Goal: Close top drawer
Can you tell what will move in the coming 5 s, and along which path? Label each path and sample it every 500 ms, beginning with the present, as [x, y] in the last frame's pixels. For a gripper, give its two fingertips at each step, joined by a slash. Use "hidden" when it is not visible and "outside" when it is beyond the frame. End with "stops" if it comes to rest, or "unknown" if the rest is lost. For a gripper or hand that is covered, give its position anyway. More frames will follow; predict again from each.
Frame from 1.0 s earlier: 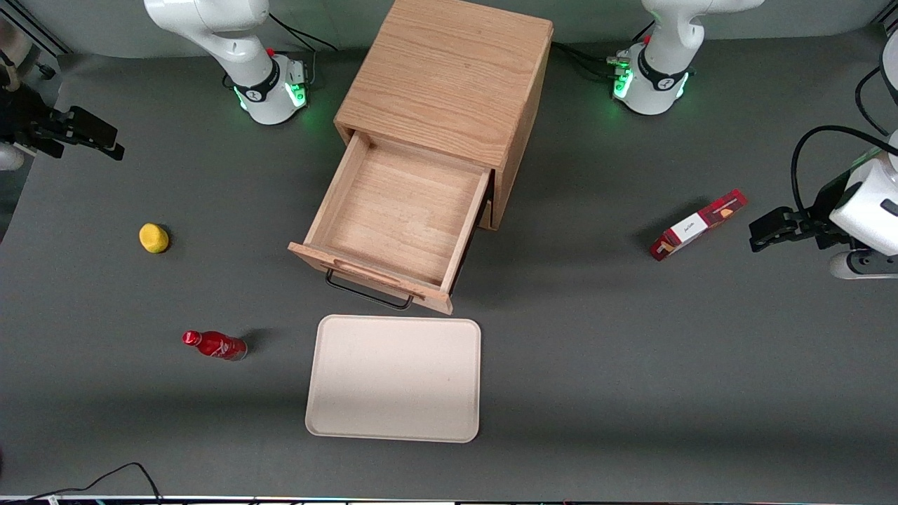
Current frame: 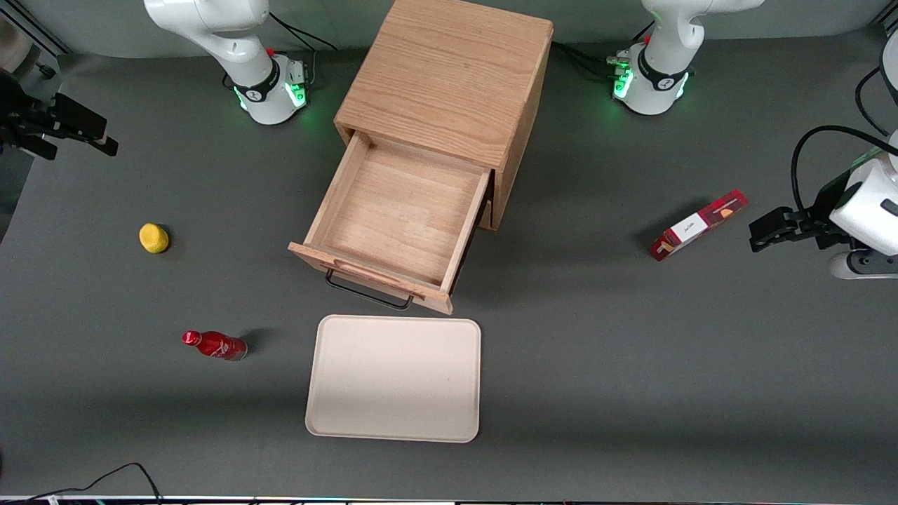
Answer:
wooden top drawer: [397, 216] [397, 216] [397, 216] [397, 216] [397, 216] [397, 216] [397, 216] [401, 210] [409, 191] [418, 166] [427, 144]
gripper: [60, 157]/[116, 153] [151, 244]/[202, 224] [244, 315]/[281, 276] [290, 329]/[316, 287] [325, 329]/[346, 289] [341, 325]/[361, 285] [343, 326]/[364, 287] [350, 322]/[371, 283] [374, 303]/[393, 264] [385, 275]/[402, 235] [390, 252]/[405, 212]

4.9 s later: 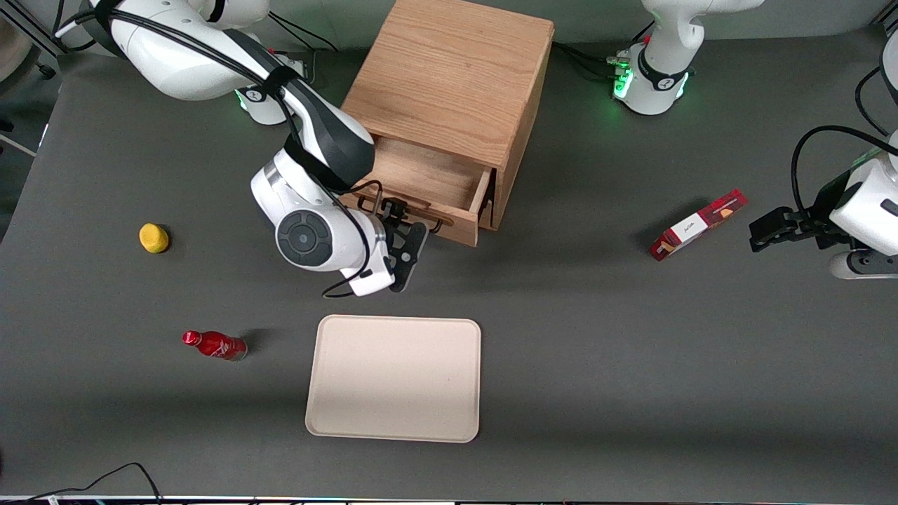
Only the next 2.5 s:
wooden top drawer: [425, 150] [433, 127] [440, 110] stops
gripper: [387, 258]/[403, 218] [399, 234]/[415, 194] [411, 216]/[426, 176] [413, 212]/[429, 173] [411, 204]/[428, 163] [401, 196]/[423, 151]

